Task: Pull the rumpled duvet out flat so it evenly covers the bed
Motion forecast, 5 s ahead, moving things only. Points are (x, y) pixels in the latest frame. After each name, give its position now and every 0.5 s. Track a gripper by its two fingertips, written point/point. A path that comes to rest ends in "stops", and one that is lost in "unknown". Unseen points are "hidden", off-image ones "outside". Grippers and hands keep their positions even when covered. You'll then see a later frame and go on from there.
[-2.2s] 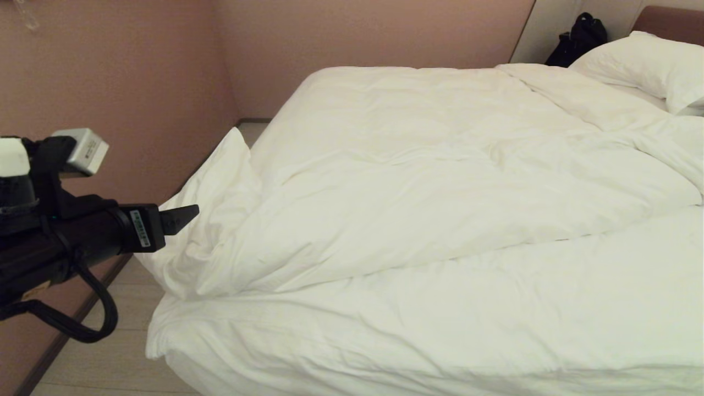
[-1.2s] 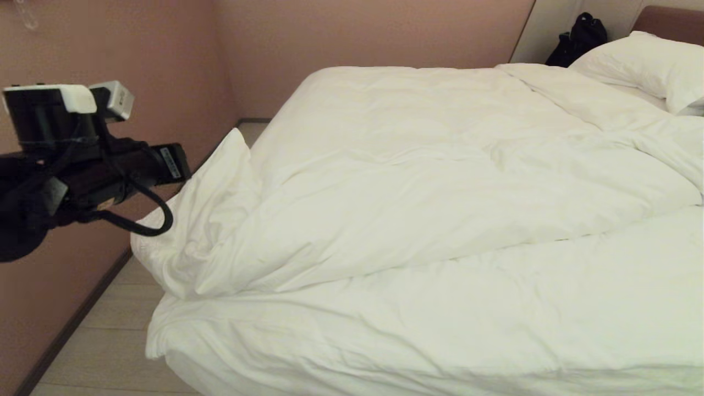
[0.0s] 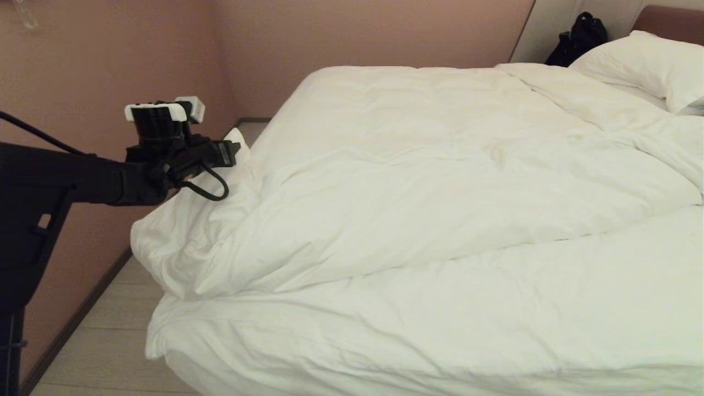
white duvet: (414, 172) (414, 172) (414, 172) (414, 172) (414, 172) (414, 172) (409, 172) (400, 174) (389, 176) (377, 180) (366, 185)
robot's left gripper: (215, 146)/(237, 145) (216, 147)/(250, 148) (223, 153)/(259, 154) (227, 164)/(260, 166) (239, 166)/(240, 166) (231, 156)/(232, 156) (184, 164)/(185, 164) (74, 167)/(76, 167) outside outside outside

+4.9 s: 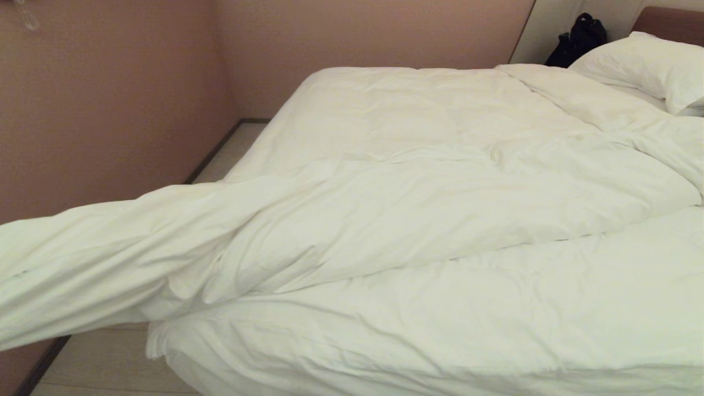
robot's left gripper: outside outside outside outside outside/(12, 219) (75, 164)/(97, 156) (134, 165)/(135, 164) (212, 169)/(213, 168) (273, 176)/(274, 175) (320, 181)/(322, 180) (314, 179)/(336, 177)

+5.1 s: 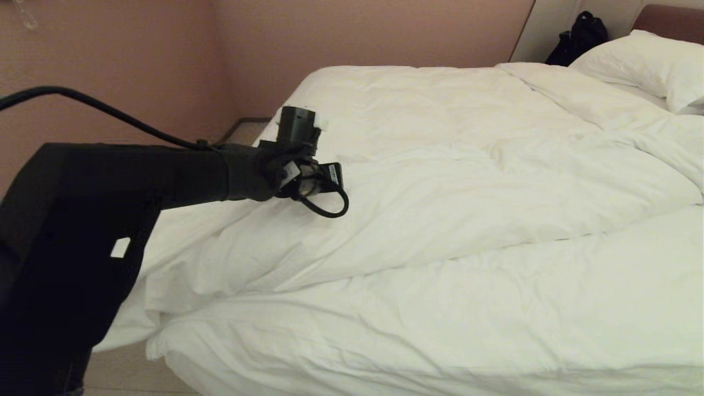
white duvet: (374, 187) (374, 187) (374, 187) (374, 187) (374, 187) (374, 189) (373, 193) (378, 198) (386, 202) (394, 207) (394, 210)
robot's left gripper: (312, 182)/(339, 179) (314, 195)/(351, 192) (314, 217)/(352, 216) (315, 223)/(349, 221) (330, 221)/(336, 221) (327, 222)/(328, 222) (296, 255)/(298, 255) (265, 290)/(268, 290) (255, 326)/(258, 326) (246, 335)/(264, 338) (228, 292)/(279, 296)

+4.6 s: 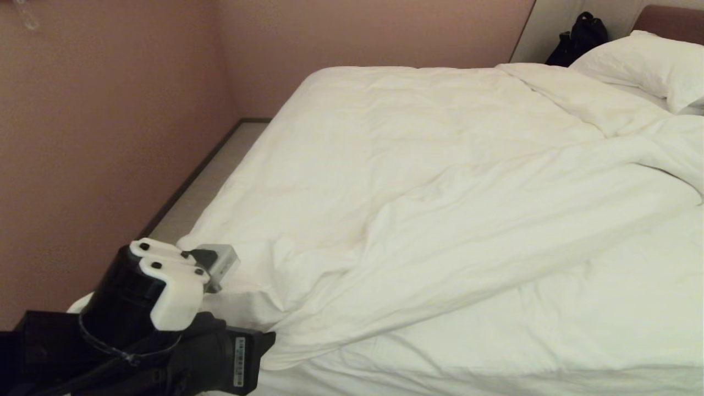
robot's left gripper: (243, 330)/(271, 334) (216, 280)/(272, 284) (139, 223)/(216, 225) (169, 209)/(187, 208) (244, 209)/(246, 209) (267, 234)/(268, 234) (263, 293)/(265, 293) (241, 374)/(243, 374) outside (106, 373)/(109, 373) outside

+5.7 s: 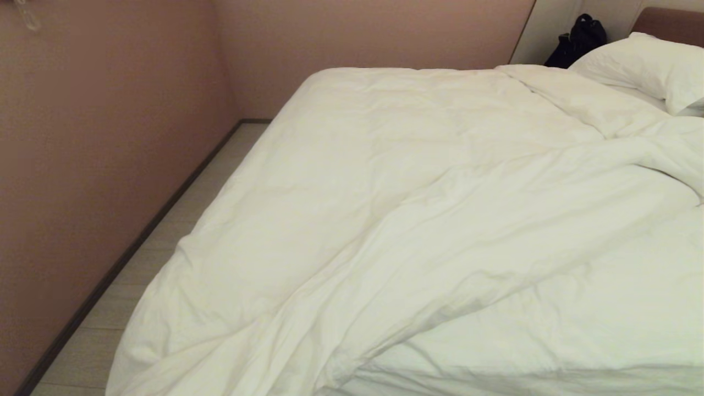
white duvet: (386, 216) (386, 216) (386, 216) (386, 216) (386, 216) (386, 216) (386, 216) (383, 207) (380, 195) (380, 192) (375, 191)

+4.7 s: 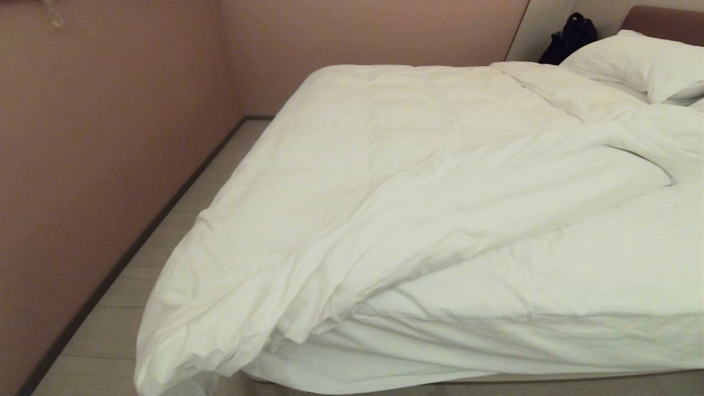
white duvet: (380, 191) (371, 190) (363, 189) (353, 188) (319, 187) (283, 185) (264, 180) (252, 173) (240, 166) (229, 162) (219, 159)

